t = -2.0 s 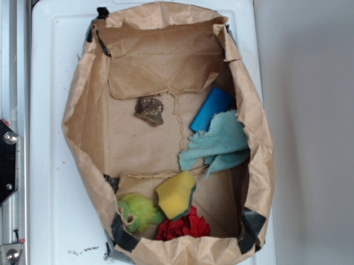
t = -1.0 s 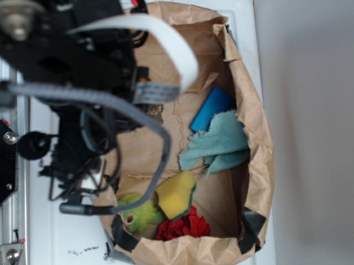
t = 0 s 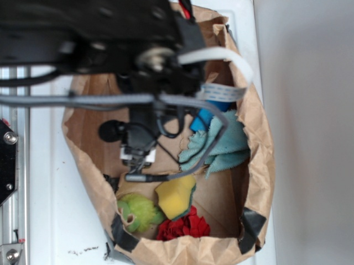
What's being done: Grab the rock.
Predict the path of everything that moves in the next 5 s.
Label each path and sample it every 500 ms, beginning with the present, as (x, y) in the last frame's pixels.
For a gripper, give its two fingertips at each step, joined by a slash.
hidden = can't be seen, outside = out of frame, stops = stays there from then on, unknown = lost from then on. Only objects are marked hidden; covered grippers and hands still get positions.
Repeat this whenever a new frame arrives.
robot's right gripper: (165, 97)/(154, 153) (171, 98)/(162, 149) (181, 103)/(172, 152) (182, 105)/(173, 154) (182, 105)/(173, 153) (183, 101)/(175, 147) (184, 102)/(174, 147) (173, 107)/(160, 150) (170, 114)/(160, 149) (167, 125)/(163, 138) (167, 122)/(162, 139)

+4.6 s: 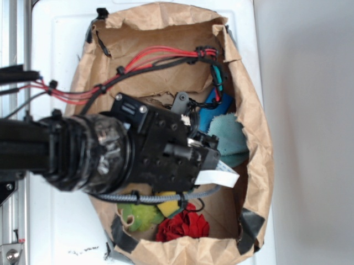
robot's right gripper: (166, 125)/(163, 137) (168, 120)/(162, 140) (166, 104)/(153, 145) (159, 89)/(146, 136) (155, 80)/(142, 127) (157, 81)/(145, 127) (161, 77)/(151, 124) (163, 81)/(155, 126) (162, 96)/(151, 140) (158, 103)/(148, 145) (158, 106)/(151, 137)

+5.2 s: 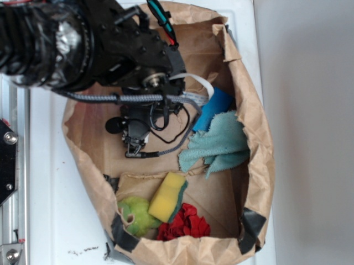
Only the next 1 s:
robot's right gripper: (156, 106)/(150, 137) (152, 96)/(148, 132) (157, 105)/(157, 146)

